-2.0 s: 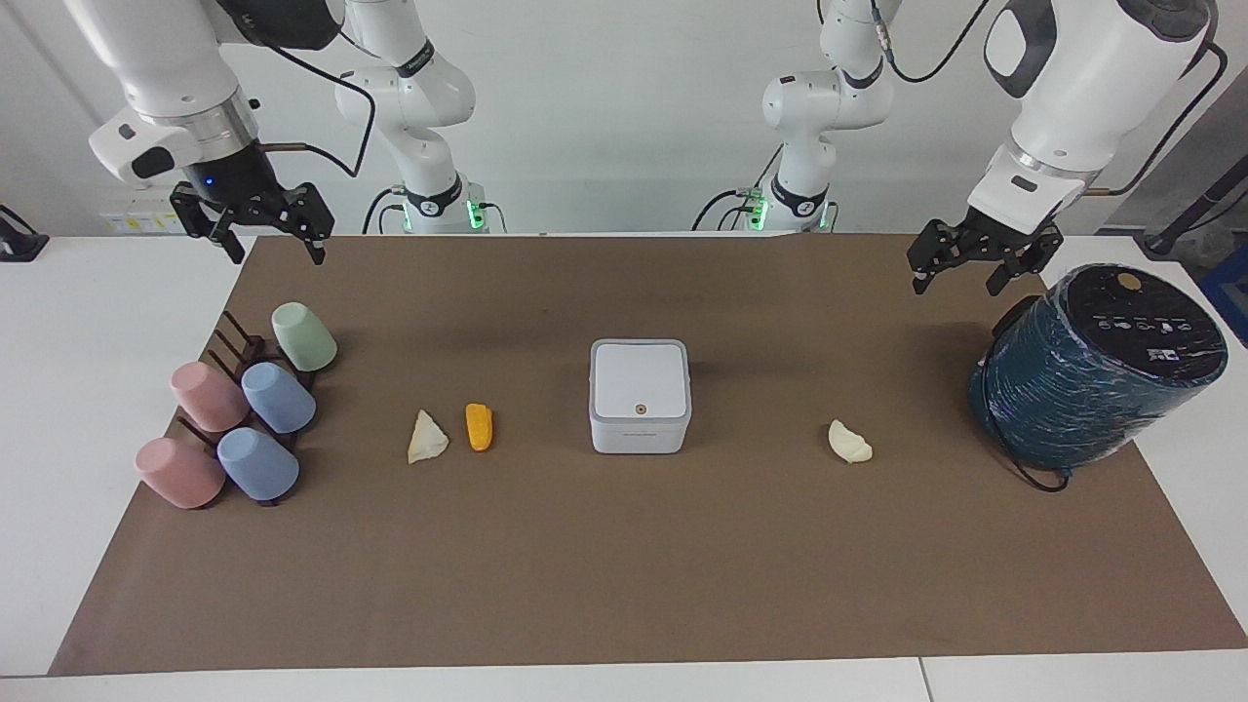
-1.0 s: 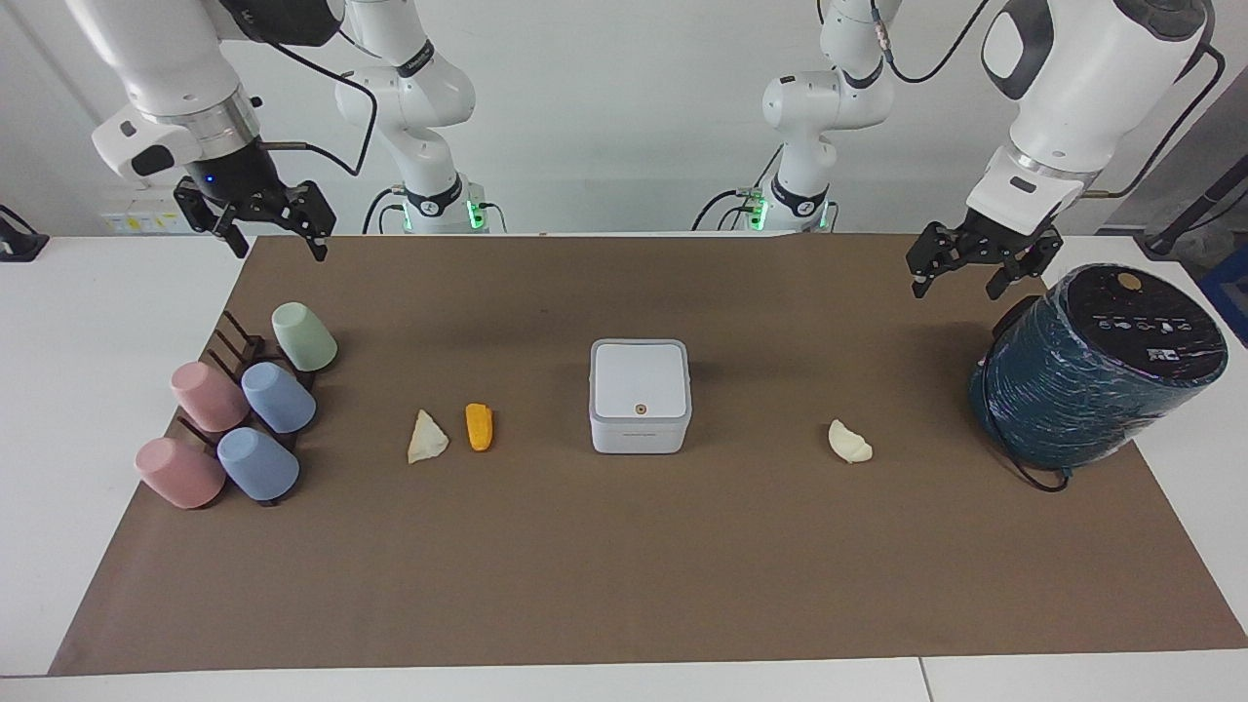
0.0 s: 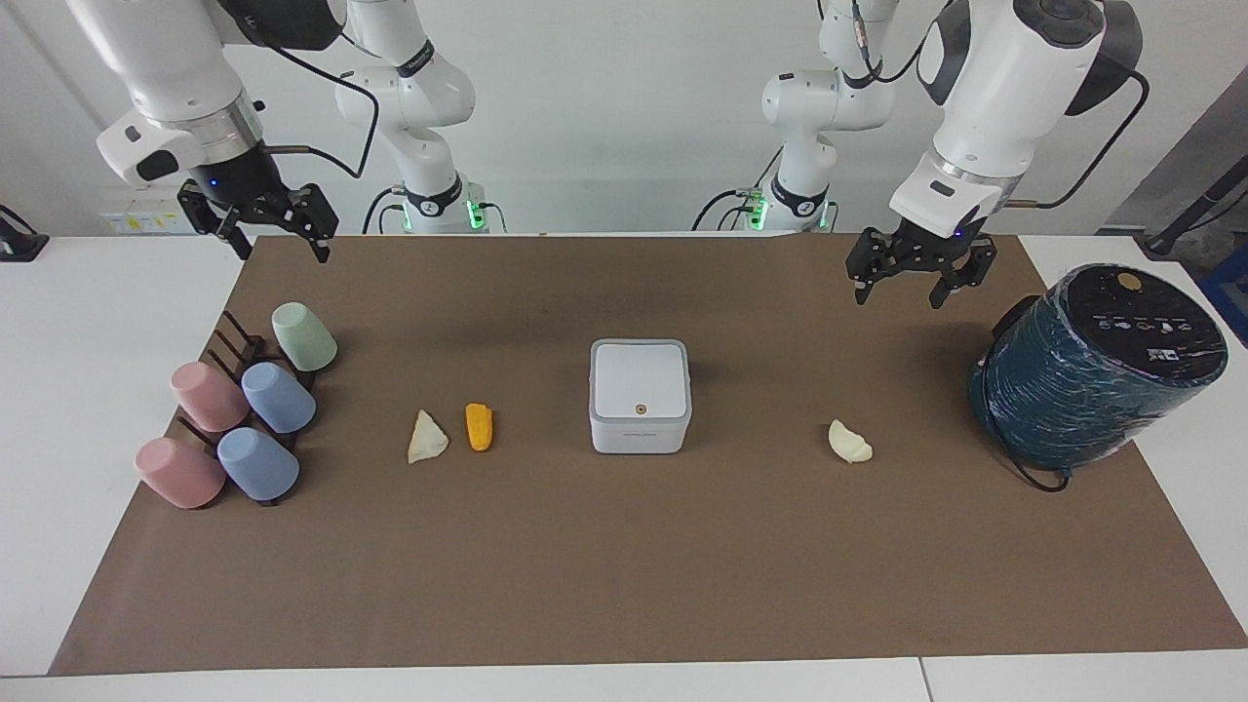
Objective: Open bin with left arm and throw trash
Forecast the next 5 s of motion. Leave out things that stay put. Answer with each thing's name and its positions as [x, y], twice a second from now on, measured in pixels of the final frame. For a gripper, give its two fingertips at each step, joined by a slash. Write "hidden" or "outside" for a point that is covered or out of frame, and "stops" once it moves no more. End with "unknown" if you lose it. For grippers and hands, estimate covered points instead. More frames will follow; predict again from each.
white bin lid: [640, 380] [640, 380] [640, 380] [640, 380] [640, 380] [640, 380] [640, 380] [640, 380] [640, 380] [640, 372] [640, 347]
robot's left gripper: [865, 299]/[935, 302] [796, 305]/[863, 309] [711, 353]/[755, 355] [700, 369]/[701, 369] [679, 379]/[680, 379] [652, 395]/[653, 395] [633, 406]/[634, 406] [632, 409]/[633, 409] [633, 408]/[634, 408] [649, 391]/[650, 391] [697, 345]/[698, 344]
robot's right gripper: [248, 254]/[321, 257] [249, 254]/[321, 257] [249, 255]/[321, 258] [280, 318]/[349, 315] [319, 377]/[385, 370] [381, 433]/[440, 420] [389, 433]/[443, 418] [392, 433]/[444, 417] [417, 431]/[431, 427] [422, 430]/[428, 429] [415, 411]/[422, 409]

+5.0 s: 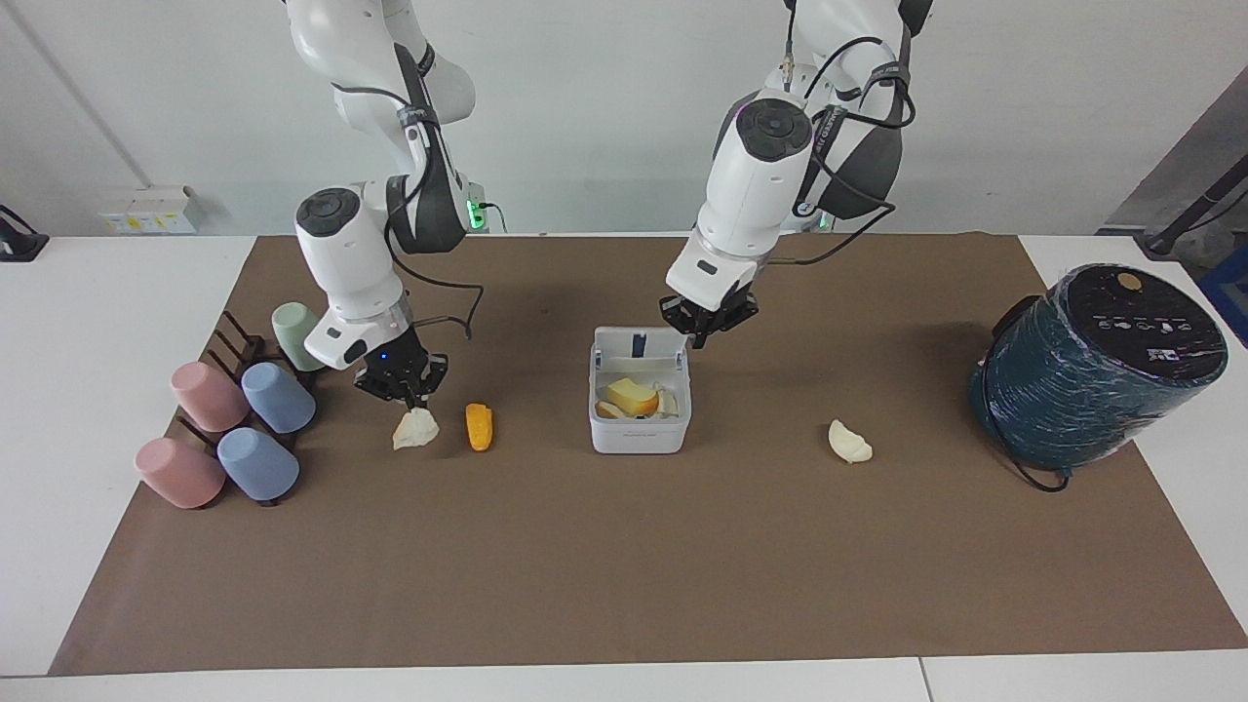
cream triangular scrap: [415, 429] [429, 415] [516, 380] [616, 382] [640, 385] [645, 391] [651, 401] stops
cream dumpling-shaped scrap: [848, 443] [848, 443] [848, 443] [848, 443] [848, 443] [849, 443] [851, 444] [850, 447] [843, 447] [772, 420] [684, 394]
robot's left gripper: [701, 343]/[702, 343] [786, 334]/[789, 334] [883, 356]/[920, 352] [866, 400]/[924, 394] [856, 419]/[909, 412] [835, 440]/[884, 434] [830, 452]/[866, 446] [838, 453]/[845, 452] [838, 446]/[843, 446] [728, 414]/[734, 413] [663, 390]/[667, 389]
robot's right gripper: [416, 407]/[422, 406] [441, 365]/[448, 364] [550, 359]/[557, 357] [614, 363]/[620, 361] [636, 369]/[642, 367] [619, 373]/[655, 362] [601, 374]/[659, 358] [500, 390]/[563, 375] [451, 419]/[508, 400] [454, 427]/[507, 409] [456, 430]/[494, 417]

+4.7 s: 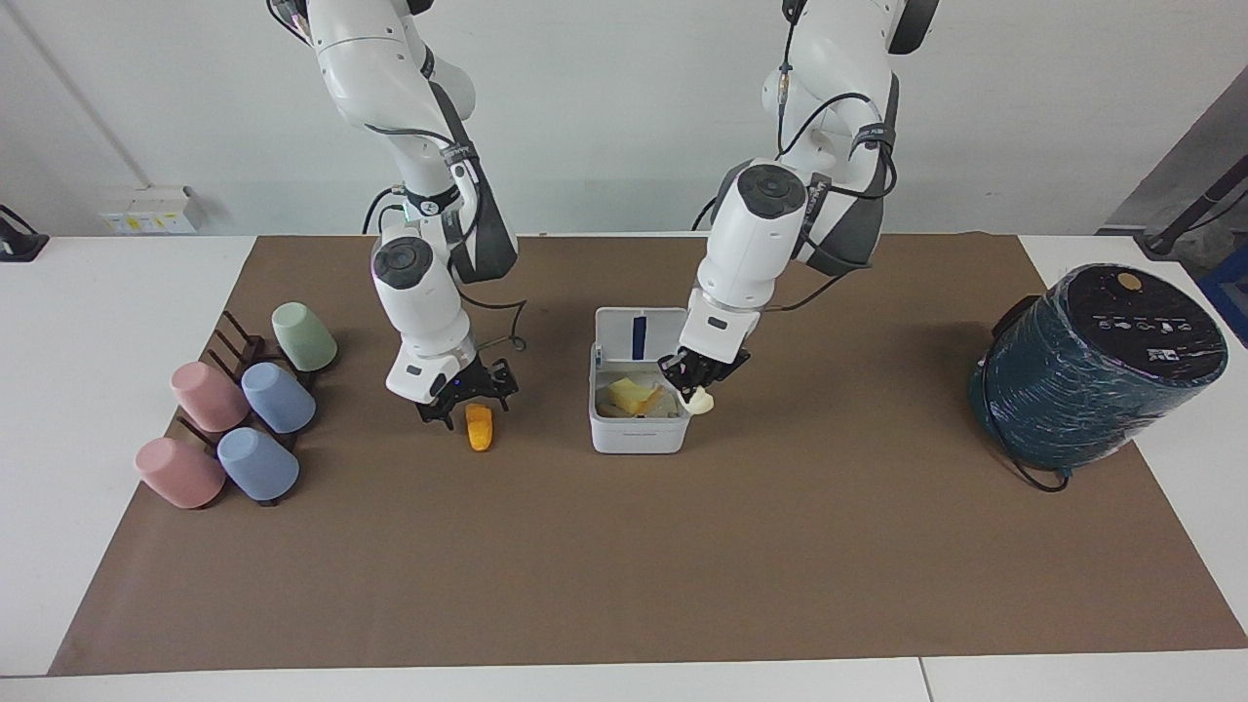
cream dumpling-shaped scrap: [696, 398] [675, 392] [663, 394] stops
orange-yellow food piece: [478, 425] [476, 426] [472, 422] [477, 407] [537, 386] [626, 378] [644, 383] [660, 380] stops
robot's left gripper: [689, 400]/[694, 399] [651, 389]/[665, 386] [626, 384]/[679, 374] [667, 385]/[721, 370] [830, 350]/[894, 338] [924, 285]/[994, 281] [903, 268]/[971, 265] [892, 260]/[958, 257] [885, 261]/[950, 260] [892, 268]/[956, 267] [923, 261]/[988, 260]
robot's right gripper: [452, 426]/[503, 409] [465, 431]/[488, 424] [466, 432]/[488, 425] [456, 410]/[481, 404] [521, 388]/[547, 381] [617, 381]/[640, 372] [626, 384]/[649, 375] [612, 382]/[666, 362] [527, 405]/[589, 389] [379, 359]/[449, 357] [288, 301]/[357, 309]

